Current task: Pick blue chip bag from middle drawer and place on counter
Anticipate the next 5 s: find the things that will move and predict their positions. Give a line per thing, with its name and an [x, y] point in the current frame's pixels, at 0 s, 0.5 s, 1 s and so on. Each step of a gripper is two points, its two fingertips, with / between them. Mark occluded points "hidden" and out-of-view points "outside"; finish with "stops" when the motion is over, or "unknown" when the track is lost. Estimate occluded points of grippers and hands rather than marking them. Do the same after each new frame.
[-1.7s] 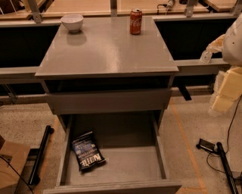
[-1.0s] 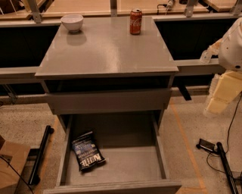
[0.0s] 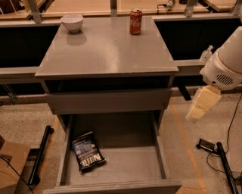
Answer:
robot gripper with yellow fingers: [191, 120]/[192, 110] [174, 129]/[174, 120] [156, 138]/[156, 130] [142, 144]/[142, 137] [136, 145]/[136, 138] [130, 145]/[131, 139] [117, 145]/[119, 140] [104, 146]/[106, 141] [100, 148]/[101, 142] [94, 150]/[96, 145] [87, 154]/[89, 149]

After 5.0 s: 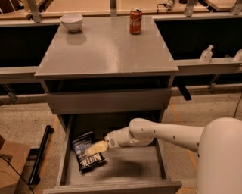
blue chip bag: [87, 151] [87, 151] [87, 151] [85, 155] [82, 159] [83, 158] [88, 152] [99, 146] [115, 142] [124, 137] [134, 131]
robot gripper with yellow fingers: [87, 154]/[89, 149] [79, 157]/[82, 151] [76, 159]/[81, 154] [78, 157]/[81, 155] [80, 156]/[82, 156] [82, 154]/[83, 154] [88, 148]/[89, 149] [99, 141]/[100, 142] [115, 136]/[116, 137] [123, 130]/[125, 131] [132, 124]/[133, 125]

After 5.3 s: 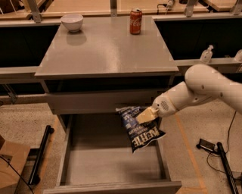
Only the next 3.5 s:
blue chip bag: [140, 127] [143, 116] [145, 104] [147, 91] [147, 74] [139, 51] [129, 34] [126, 42]
robot gripper with yellow fingers: [138, 120]/[139, 121] [140, 109]/[141, 110] [142, 97]/[143, 99] [143, 84]/[144, 85] [142, 67]/[143, 69] [136, 46]/[137, 47] [126, 30]/[128, 31] [119, 29]/[122, 31]

